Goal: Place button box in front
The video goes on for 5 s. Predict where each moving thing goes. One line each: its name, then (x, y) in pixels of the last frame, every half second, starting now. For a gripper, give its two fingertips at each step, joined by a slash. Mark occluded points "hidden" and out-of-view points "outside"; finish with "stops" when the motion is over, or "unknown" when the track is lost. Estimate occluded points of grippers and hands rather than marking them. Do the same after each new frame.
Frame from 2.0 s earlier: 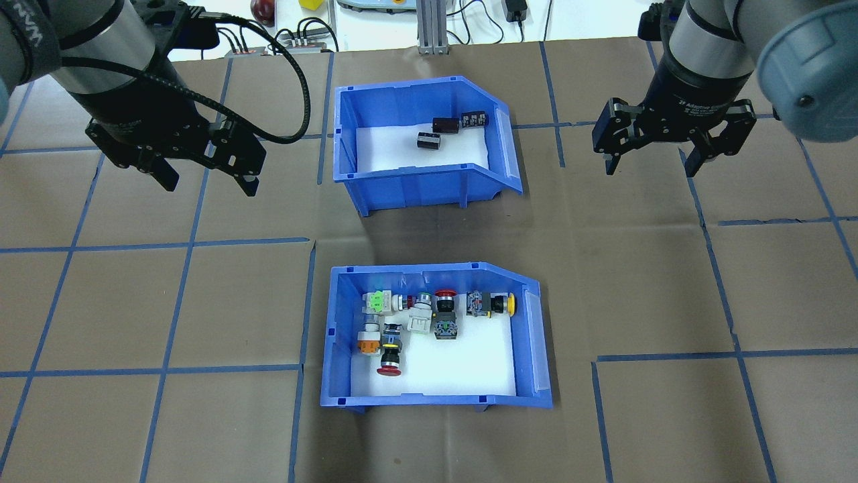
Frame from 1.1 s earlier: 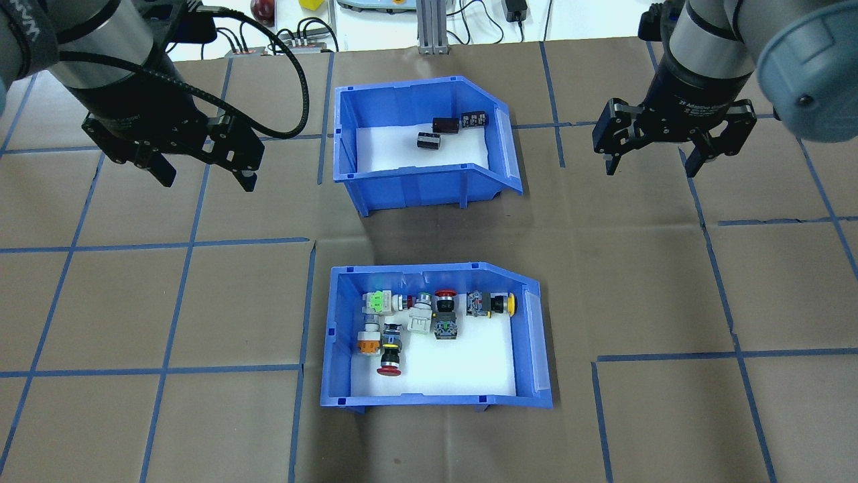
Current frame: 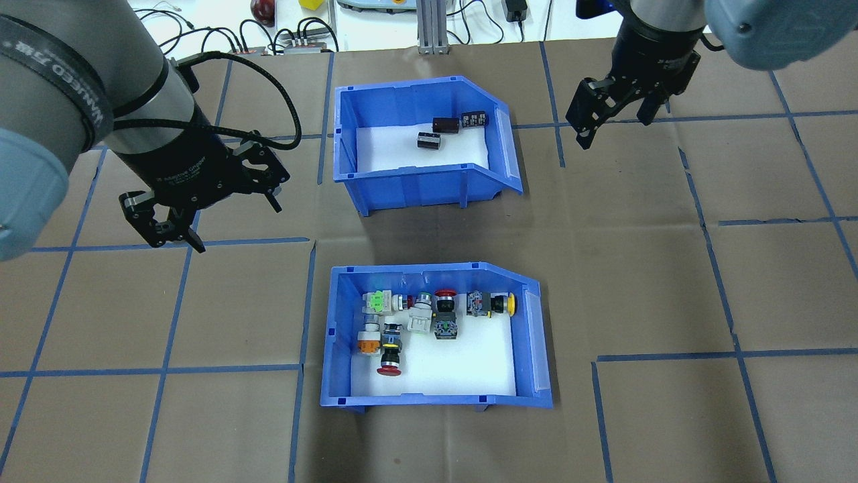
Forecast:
blue bin with push buttons: (436, 335) (436, 335) (436, 335) (436, 335) (436, 335) (436, 335) (436, 336) (428, 338) (393, 326) (360, 268) (376, 200)
blue bin with dark capacitors: (425, 144) (425, 144) (425, 144) (425, 144) (425, 144) (425, 144) (426, 141) (448, 116) (522, 76) (611, 77) (663, 105)
robot's left gripper: (204, 244)/(274, 208) (286, 323)/(331, 263) (350, 398)/(364, 328) (376, 426)/(380, 358) (399, 431)/(403, 367) (410, 420)/(412, 392) (417, 405)/(417, 405) (406, 402)/(406, 402) (359, 394)/(359, 394) (326, 312)/(326, 312) (368, 198)/(368, 198)
robot's right gripper: (584, 144)/(641, 123) (524, 138)/(557, 101) (478, 148)/(494, 105) (408, 165)/(413, 121) (400, 192)/(398, 149) (405, 190)/(404, 173) (414, 176)/(414, 173) (428, 156)/(427, 153) (511, 114)/(511, 111) (623, 121)/(622, 118) (677, 171)/(676, 167)

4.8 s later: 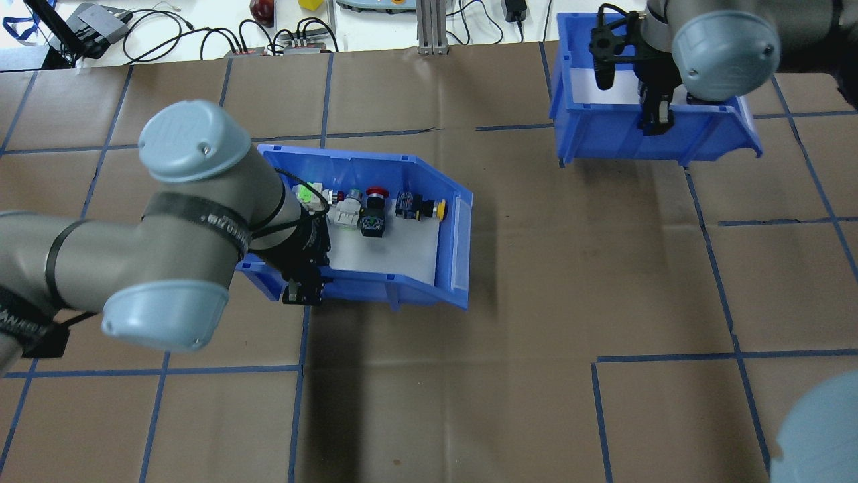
blue bin with push buttons: (357, 225) (396, 173) (434, 124) (434, 139) stops
blue bin with dark capacitors: (653, 89) (674, 123) (694, 157) (694, 172) (682, 204) (658, 247) (608, 267) (553, 279) (514, 290) (495, 303) (493, 305)
robot's left gripper: (340, 247)/(340, 247) (397, 172)/(397, 171) (417, 169)/(418, 152) (414, 178)/(416, 137) (384, 161)/(397, 116) (268, 153)/(316, 110) (160, 147)/(236, 132) (109, 169)/(191, 170) (131, 188)/(207, 189) (141, 192)/(216, 192) (139, 192)/(214, 192)
robot's right gripper: (661, 144)/(660, 140) (689, 189)/(688, 185) (700, 201)/(698, 197) (699, 219)/(698, 215) (698, 256)/(696, 252) (659, 304)/(657, 298) (603, 330)/(602, 324) (533, 345)/(532, 339) (482, 363)/(482, 357) (480, 389)/(477, 341) (479, 391)/(476, 330)

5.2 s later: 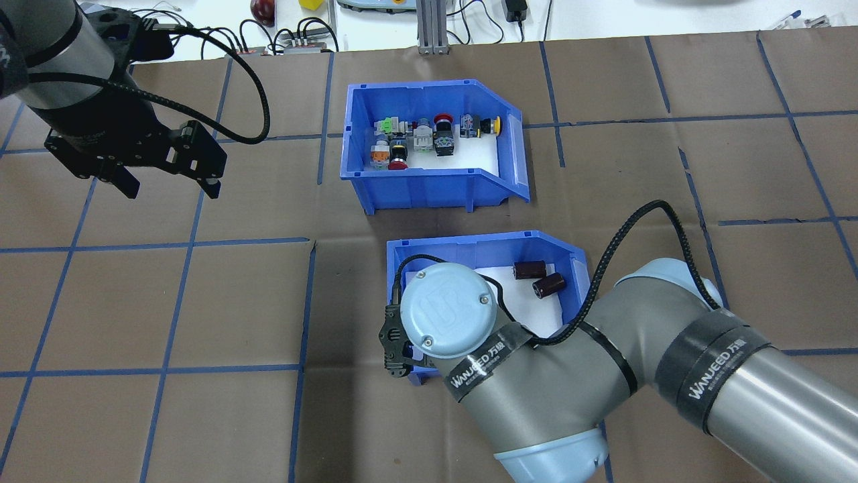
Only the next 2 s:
robot's right gripper: (476, 380)/(474, 318) (496, 313)/(502, 251) (586, 222)/(618, 170) (620, 166)/(683, 140) (614, 158)/(688, 163)

